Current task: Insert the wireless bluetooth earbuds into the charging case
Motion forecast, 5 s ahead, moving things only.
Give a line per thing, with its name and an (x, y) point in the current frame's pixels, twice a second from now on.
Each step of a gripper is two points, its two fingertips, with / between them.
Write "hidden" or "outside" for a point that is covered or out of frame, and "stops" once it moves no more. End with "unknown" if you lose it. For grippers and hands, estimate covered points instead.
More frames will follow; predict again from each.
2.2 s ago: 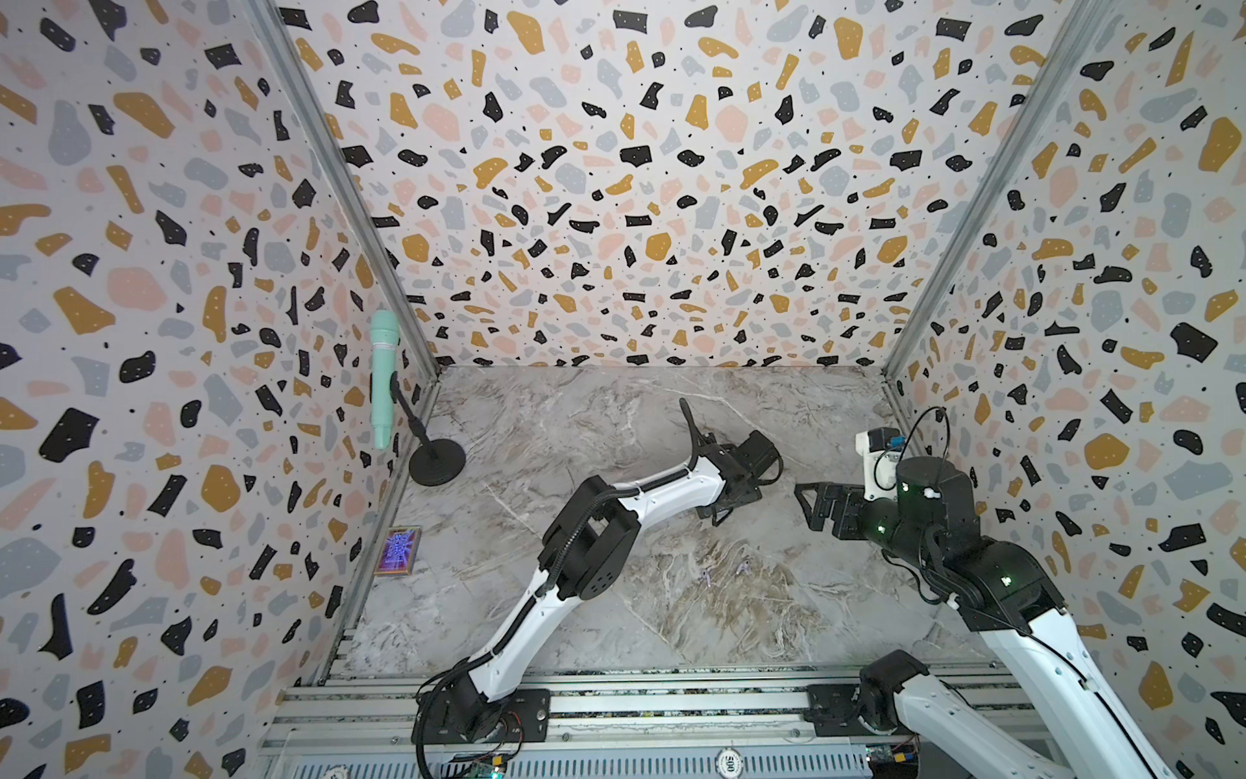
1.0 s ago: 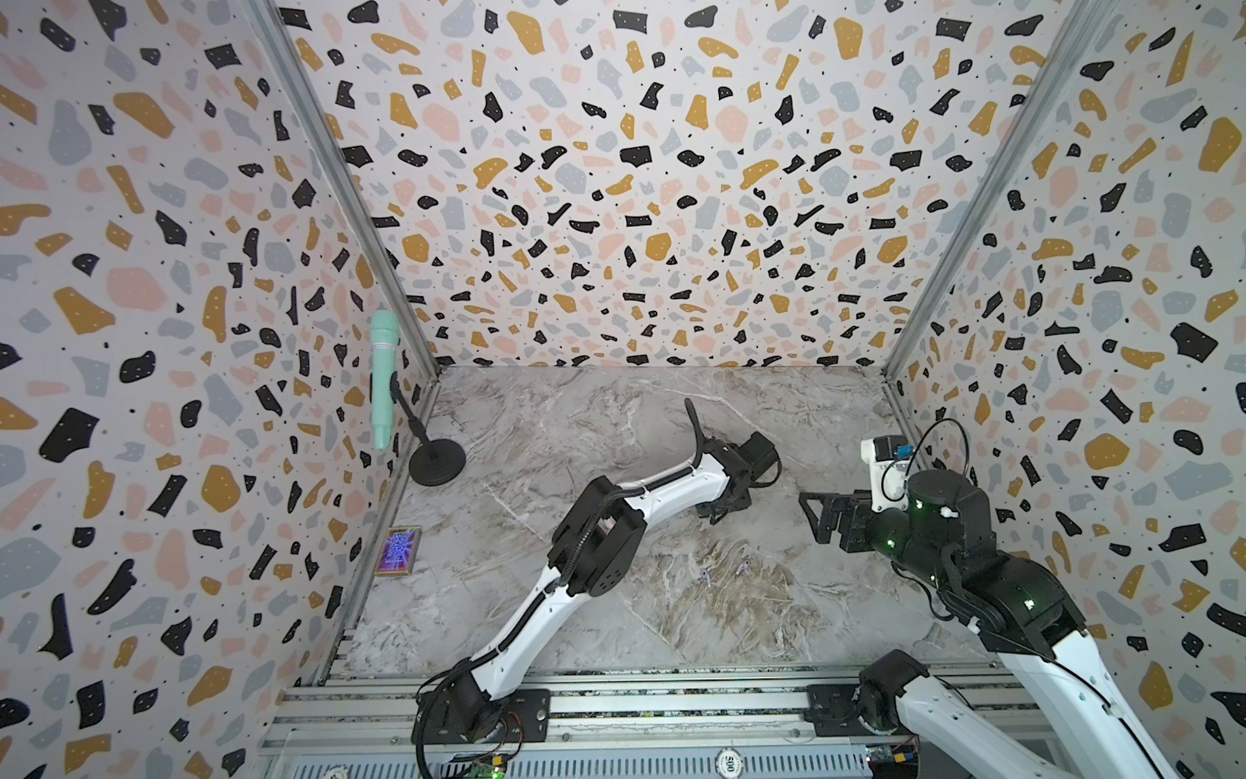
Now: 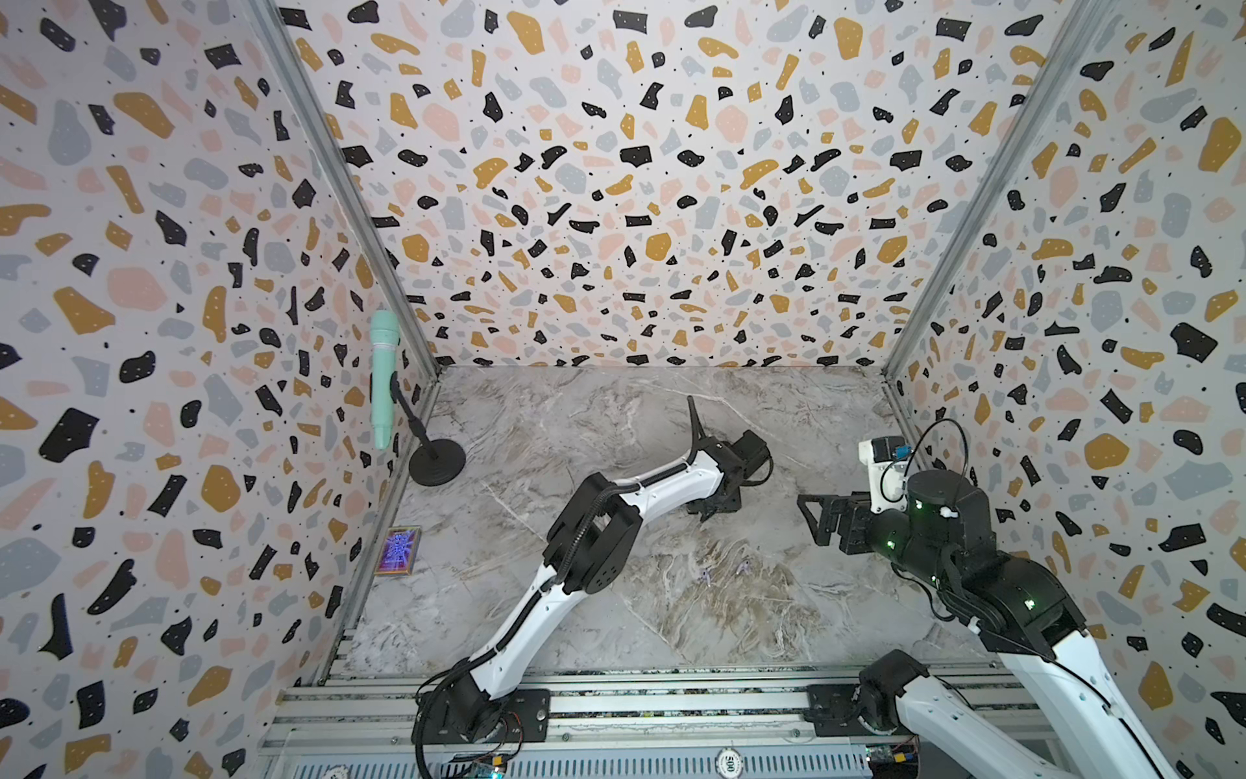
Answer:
left gripper: (691, 512)/(703, 520) (654, 538)/(664, 547) (650, 562)/(662, 568) (677, 561)/(687, 573) (676, 569)/(684, 580) (678, 573)/(686, 582) (679, 573)/(687, 582) (679, 573)/(687, 582) (687, 565)/(703, 588) (648, 557)/(664, 561) (660, 584)/(675, 600)
right gripper: (796, 497)/(818, 543) (786, 504)/(810, 547) (752, 517)/(774, 550) (718, 518)/(744, 541) (702, 538)/(712, 555) (689, 551)/(694, 566) (686, 559)/(691, 574) (685, 563)/(689, 576) (681, 559)/(683, 573) (685, 565)/(687, 576) (687, 577)/(689, 589)

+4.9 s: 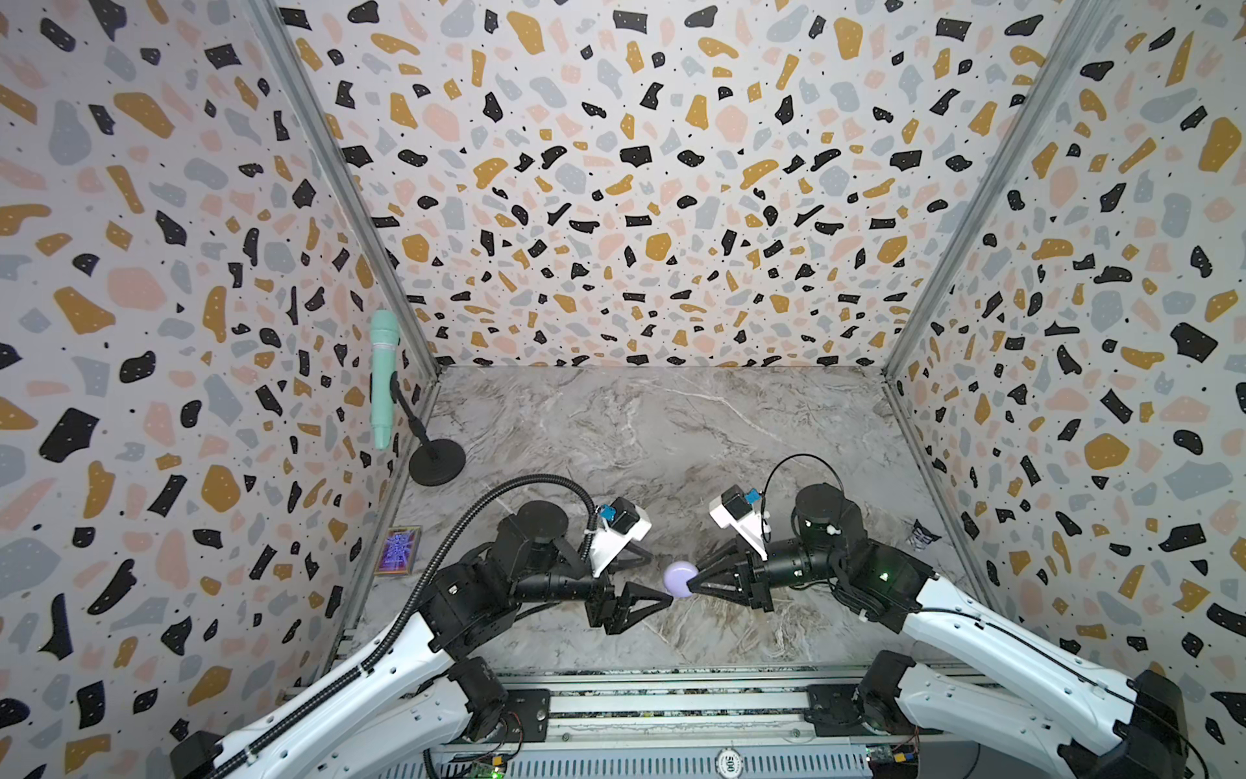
purple charging case: (679, 578) (679, 580) (677, 582) (676, 582) (677, 578) (676, 578) (674, 580) (670, 571) (654, 569) (647, 589) (646, 595)
right gripper: (687, 576)/(689, 588) (687, 578)/(687, 590) (683, 580)/(681, 594) (682, 580)/(681, 593) (685, 577)/(685, 590) (683, 578)/(683, 590) (681, 580)/(681, 592) (687, 563)/(679, 604) (686, 558)/(676, 613) (667, 560)/(653, 618) (667, 555)/(652, 609)

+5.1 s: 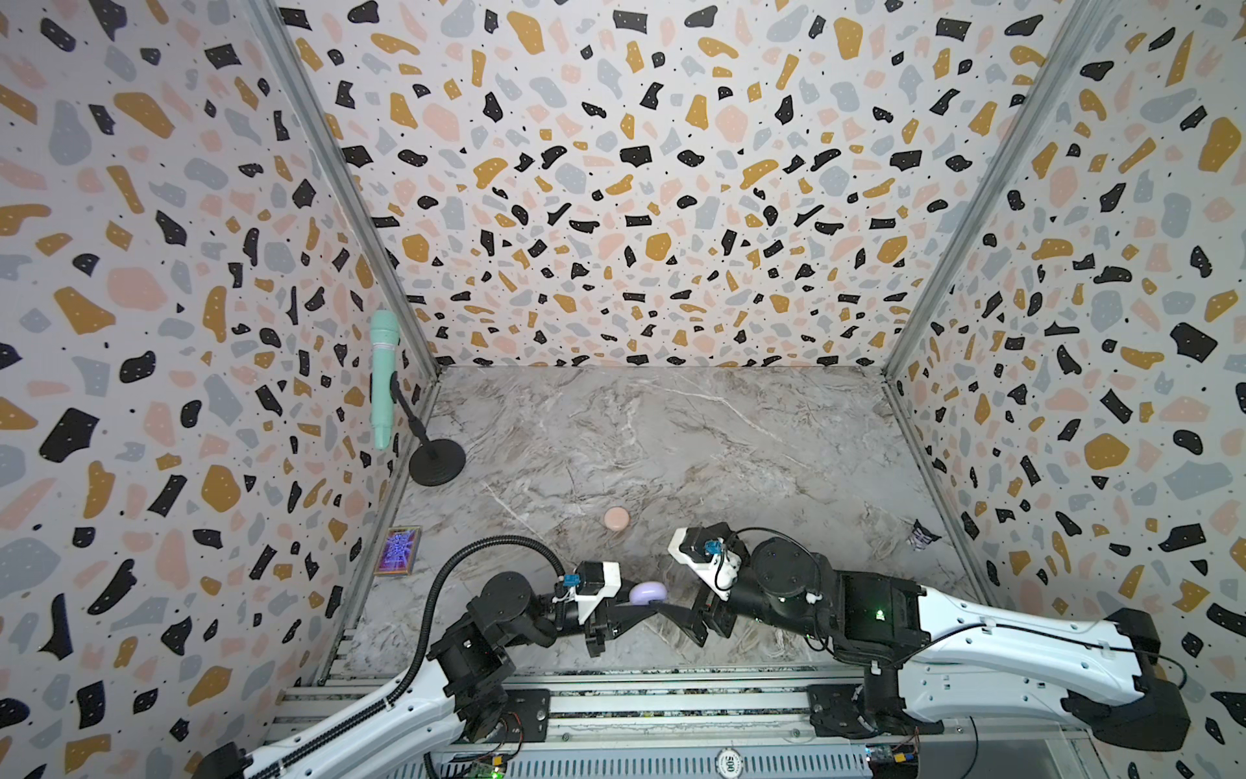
right gripper: (670, 553)/(654, 606) (682, 542)/(659, 583) (707, 509)/(697, 545) (728, 493)/(745, 535) (736, 540)/(741, 560) (747, 548)/(749, 565) (743, 549)/(745, 565) stops

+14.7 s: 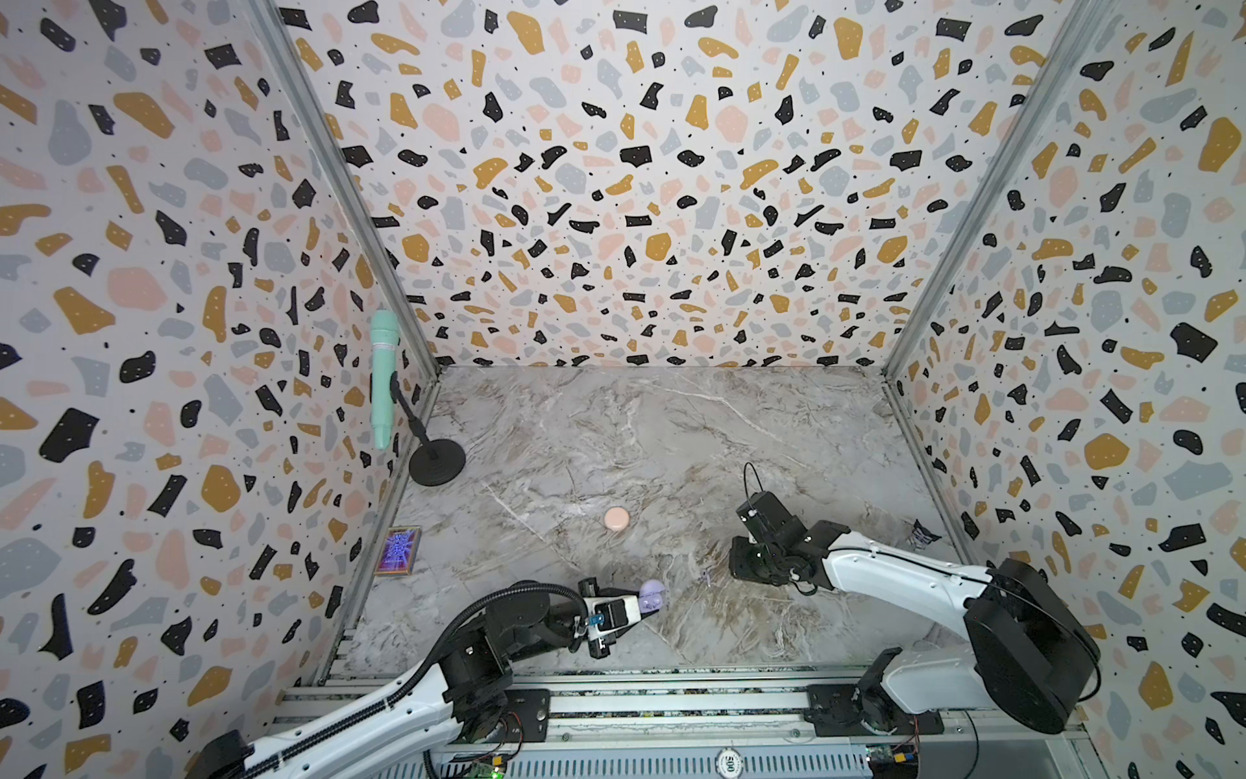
purple charging case: (652, 596) (652, 596) (651, 591) (652, 578) (652, 564) (648, 557) stops
left gripper: (650, 598)/(662, 610) (650, 598)/(662, 610) (649, 593)/(662, 604) (652, 582)/(667, 592) (656, 569)/(671, 576) (652, 562)/(668, 568) stops
right gripper: (730, 569)/(734, 575) (717, 555)/(721, 560) (710, 544)/(712, 550) (707, 528)/(709, 534) (707, 511)/(709, 517) (699, 506)/(701, 512) (683, 511)/(685, 517) (667, 522)/(669, 528) (653, 532)/(655, 538) stops

